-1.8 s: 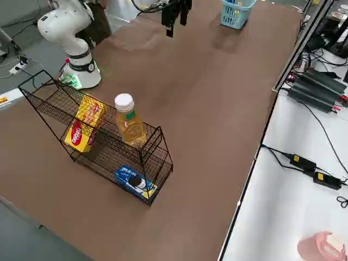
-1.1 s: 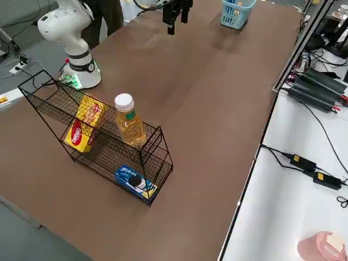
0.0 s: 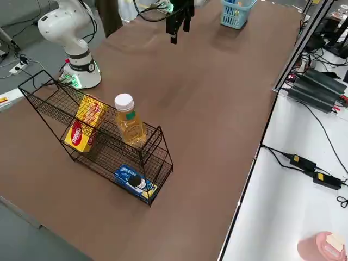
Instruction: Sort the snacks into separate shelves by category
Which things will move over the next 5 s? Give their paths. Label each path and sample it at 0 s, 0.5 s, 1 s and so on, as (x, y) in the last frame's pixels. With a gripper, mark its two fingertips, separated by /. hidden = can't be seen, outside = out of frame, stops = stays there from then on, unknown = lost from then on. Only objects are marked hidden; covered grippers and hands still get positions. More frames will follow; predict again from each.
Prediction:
blue Oreo box: (231, 7) (231, 7) (231, 7) (231, 7) (231, 7) (231, 7) (231, 7) (230, 5) (227, 2) (220, 6) (203, 25)
robot's left gripper: outside outside outside outside outside (230, 3)/outside outside outside outside outside (204, 18)/(206, 15)

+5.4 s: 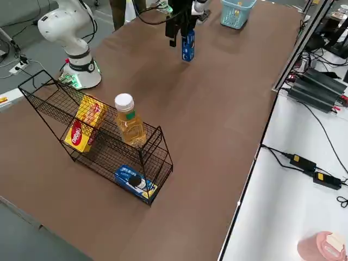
blue Oreo box: (188, 46) (187, 50) stops
robot's left gripper: (186, 39)/(190, 35) (186, 45)/(190, 41) (183, 47)/(189, 41) (195, 32)/(199, 25) (226, 6)/outside outside outside outside (244, 0)/outside (243, 9)/(234, 6) (242, 13)/(233, 10)
robot's right gripper: (173, 45)/(183, 33) (177, 42)/(186, 30) (178, 43)/(186, 32) (178, 44)/(187, 33) (184, 43)/(191, 31) (196, 32)/(204, 23) (199, 33)/(204, 25) (196, 36)/(200, 27) (191, 39)/(197, 31) (188, 40)/(193, 33) (188, 42)/(193, 34)

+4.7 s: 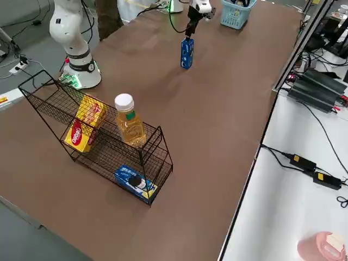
robot's left gripper: (242, 11)/(233, 8) (241, 14)/(234, 12) (239, 15)/(235, 14) (239, 13)/(236, 12) (240, 1)/outside outside outside outside outside outside outside

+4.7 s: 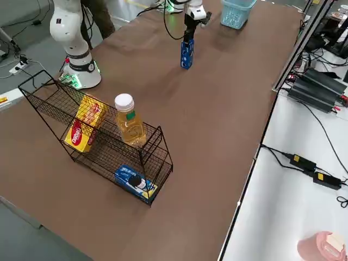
blue Oreo box: (187, 53) (187, 53) (187, 54) (187, 54) (176, 64) (166, 74) (157, 84) (150, 94) (144, 104) (139, 112) (135, 119)
robot's left gripper: outside outside outside outside outside outside (236, 13)/(232, 12) (221, 24)/(218, 22) (198, 42)/(195, 40) (195, 54)/(191, 52) (196, 60)/(192, 59)
robot's right gripper: (187, 46)/(191, 38) (187, 47)/(191, 39) (187, 48)/(191, 41) (188, 48)/(190, 44) (184, 53)/(184, 49) (176, 65)/(172, 60) (169, 74)/(164, 70) (161, 91)/(155, 86) (157, 96)/(151, 91) (153, 102)/(147, 97) (150, 111)/(143, 106)

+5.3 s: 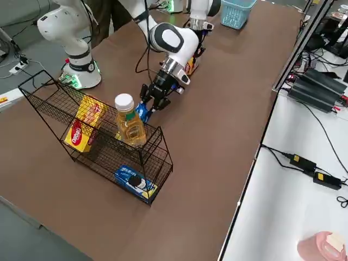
blue Oreo box: (132, 123) (128, 131) (126, 138) (124, 144) (123, 149) (120, 152) (118, 155) (115, 158) stops
robot's left gripper: (195, 61)/(191, 60) (189, 64)/(186, 63) (189, 65)/(185, 63) (191, 65)/(186, 63) (192, 65)/(185, 62) (195, 63)/(183, 60) (202, 49)/(189, 45) (234, 16)/(221, 12) outside outside outside
robot's right gripper: (149, 115)/(141, 110) (146, 120)/(139, 115) (140, 125)/(133, 120) (135, 130)/(128, 125) (140, 132)/(126, 123) (142, 132)/(126, 121) (156, 122)/(142, 112) (162, 114)/(156, 102) (171, 95)/(177, 82) (178, 86)/(187, 72) (182, 81)/(190, 67)

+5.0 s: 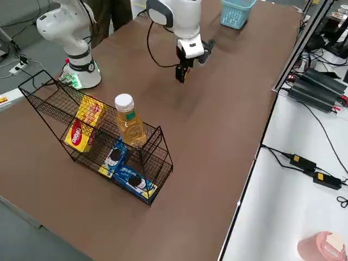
robot's right gripper: (182, 81)/(190, 67) (189, 67)/(201, 57) (195, 49)/(212, 38) (195, 44)/(214, 38) (191, 55)/(208, 56) (187, 59)/(203, 62) (186, 63)/(201, 67) (184, 66)/(199, 69) (181, 72)/(195, 77) (179, 76)/(193, 81) (180, 75)/(193, 81)

